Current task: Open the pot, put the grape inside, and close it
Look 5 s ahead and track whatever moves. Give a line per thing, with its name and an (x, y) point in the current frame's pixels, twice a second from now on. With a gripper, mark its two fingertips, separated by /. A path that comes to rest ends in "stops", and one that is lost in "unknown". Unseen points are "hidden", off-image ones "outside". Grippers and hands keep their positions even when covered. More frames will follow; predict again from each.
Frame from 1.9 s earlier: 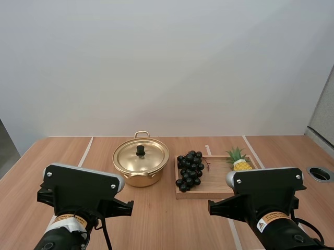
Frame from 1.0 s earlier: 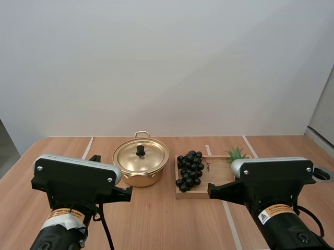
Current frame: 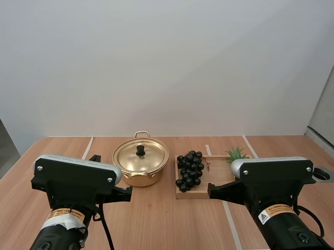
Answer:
robot's left gripper: (97, 160)/(97, 160) (76, 112)/(76, 112) (31, 2)/(31, 2) outside outside outside (85, 2)/(85, 2) (81, 16)/(115, 17) (97, 68)/(126, 70) (111, 112)/(136, 114) (114, 114)/(138, 117)
robot's right gripper: (239, 164)/(239, 164) (240, 128)/(240, 128) (271, 14)/(271, 14) outside outside (230, 13)/(230, 13) (224, 42)/(224, 42) (202, 40)/(230, 42) (199, 39)/(228, 42) (199, 42)/(228, 45) (199, 67)/(227, 68)

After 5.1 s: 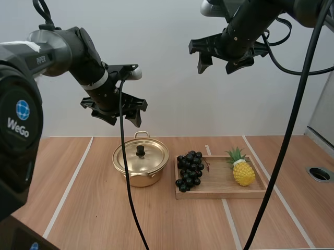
gold pot lid with black knob: (141, 156) (141, 156) (141, 156) (139, 142) (136, 120) (133, 98) hidden hidden hidden hidden hidden
robot's left gripper: (116, 121)/(140, 123) (134, 137)/(155, 140) (129, 136)/(150, 141) (130, 143)/(150, 148) (138, 146)/(146, 148) (137, 116)/(145, 118) (112, 8)/(124, 11) outside outside outside outside
robot's right gripper: (200, 66)/(228, 67) (201, 65)/(229, 66) (202, 65)/(230, 66) (202, 66)/(230, 66) (202, 66)/(230, 66) (202, 66)/(231, 66) (201, 69)/(229, 69) (197, 118)/(222, 118) (193, 136)/(218, 137) (188, 152)/(212, 150) (181, 162)/(203, 159)

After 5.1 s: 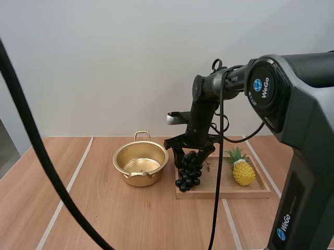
bunch of dark grapes: (189, 170) (190, 170) (190, 169) (190, 160) (189, 111) (164, 105) (148, 121) (135, 139) (135, 149) (139, 155) (140, 158)
robot's right gripper: (177, 164)/(199, 162) (183, 169)/(205, 164) (182, 175)/(203, 170) (187, 162)/(199, 159) (186, 107)/(199, 104) (162, 102)/(174, 98) (145, 125)/(155, 120) (127, 139)/(136, 132) (137, 145)/(144, 136) (139, 162)/(147, 154) (141, 172)/(148, 164)

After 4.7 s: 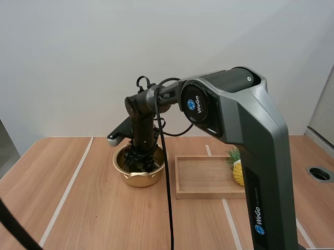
gold pot lid with black knob: hidden hidden hidden hidden hidden hidden hidden hidden hidden (142, 119) (142, 134)
robot's left gripper: outside outside outside outside outside outside outside (105, 37)/(117, 41) (128, 84)/(138, 86) (140, 109)/(148, 111) (138, 125)/(147, 127)
robot's right gripper: (141, 169)/(148, 161) (141, 172)/(148, 164) (143, 171)/(155, 157) (140, 163)/(154, 147) (135, 112)/(152, 98) (200, 30)/(201, 30) outside outside outside outside outside

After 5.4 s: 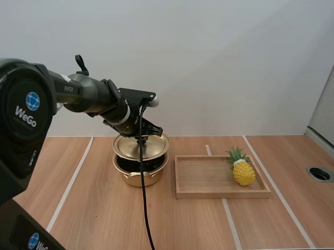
gold pot lid with black knob: (141, 145) (142, 152) stops
robot's left gripper: (140, 135)/(148, 137) (141, 143)/(149, 145) (138, 148)/(146, 150) (138, 148)/(146, 151) (139, 150)/(147, 153) (138, 152)/(148, 155) (133, 152)/(153, 159) (131, 100)/(153, 107) (94, 19)/(95, 19) outside outside

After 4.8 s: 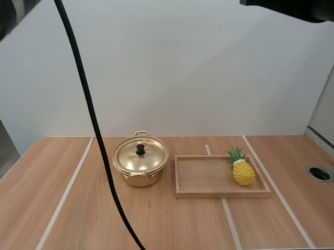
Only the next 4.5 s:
robot's left gripper: outside (56, 20)/(56, 20) (72, 35)/(73, 35) (74, 74)/(74, 74) (79, 94)/(79, 94) (93, 140)/(93, 140) (101, 161)/(101, 161) (101, 177)/(101, 177) (101, 177)/(101, 177) (101, 182)/(102, 182)
robot's right gripper: outside (287, 23)/(287, 23) (296, 57)/(296, 57) (294, 68)/(294, 68) (274, 94)/(274, 94) (255, 141)/(255, 141) (250, 169)/(250, 169) (250, 175)/(250, 175) (248, 181)/(248, 181) (246, 188)/(246, 188)

